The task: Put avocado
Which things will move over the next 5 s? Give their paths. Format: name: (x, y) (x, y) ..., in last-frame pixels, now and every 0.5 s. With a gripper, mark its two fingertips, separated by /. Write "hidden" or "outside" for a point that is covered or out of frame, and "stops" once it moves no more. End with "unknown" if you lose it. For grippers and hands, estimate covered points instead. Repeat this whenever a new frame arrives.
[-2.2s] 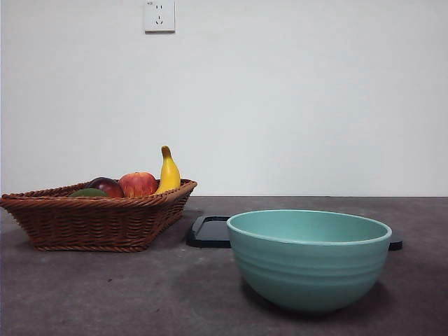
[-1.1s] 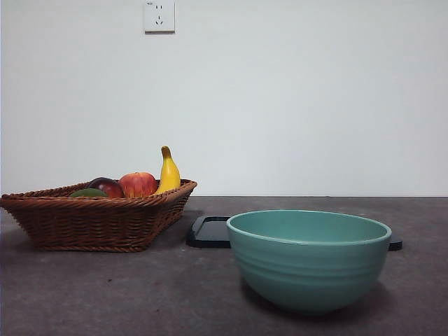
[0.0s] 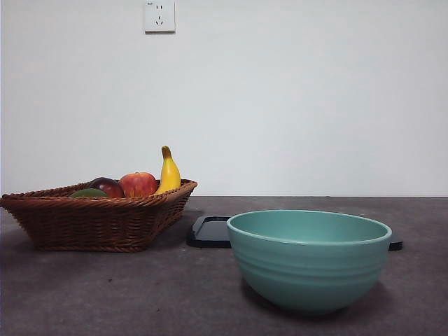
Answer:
green avocado: (89, 206) (89, 206) (89, 206) (89, 206) (89, 206) (89, 206) (89, 206) (89, 206) (91, 190) (140, 129) (226, 134)
left gripper: outside outside (5, 50)/(33, 26) (32, 93)/(84, 78) (61, 152)/(113, 150) (62, 184)/(112, 187) (62, 204)/(114, 209) (69, 213)/(108, 216) (77, 192)/(110, 195) (125, 130)/(162, 128) (208, 137)/(254, 133)

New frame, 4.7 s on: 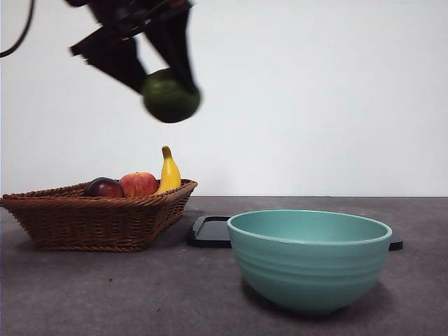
green avocado: (171, 95) (262, 159) (301, 228) (312, 254) (314, 255) (314, 255) (314, 255) (314, 255) (314, 255) (302, 231) (275, 165)
teal bowl: (309, 260) (309, 260) (309, 260) (309, 260) (309, 260) (309, 260) (309, 260) (309, 260) (309, 260) (296, 236) (269, 168)
left gripper: (154, 98)/(194, 93) (242, 161)/(293, 159) (273, 230)/(328, 230) (283, 253)/(342, 251) (267, 147)/(331, 135) (139, 35)/(193, 17) (47, 43)/(81, 0) (33, 47)/(61, 0) stops
right gripper: outside outside outside outside outside outside outside (365, 113)/(407, 146) (347, 199)/(368, 212) (328, 216)/(337, 219) (300, 156)/(307, 158)

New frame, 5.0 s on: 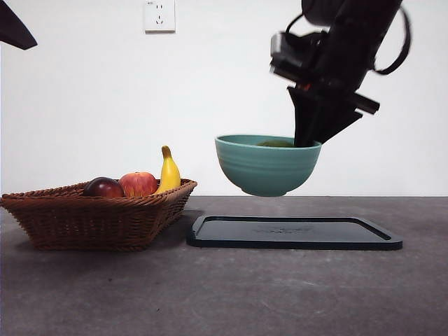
green avocado: (274, 162) (281, 195) (282, 207) stops
teal bowl: (268, 165) (278, 198) (281, 210) stops
left gripper: (34, 46)/(62, 0) (35, 46)/(63, 0) (35, 45)/(63, 0) (40, 43)/(66, 0) (41, 43)/(67, 0) (41, 41)/(68, 0) (49, 17)/(72, 0) (56, 1)/(78, 0) outside outside outside
right gripper: (298, 153)/(305, 155) (306, 189)/(311, 190) (308, 182)/(325, 184) (337, 38)/(360, 49) outside outside outside outside outside outside outside

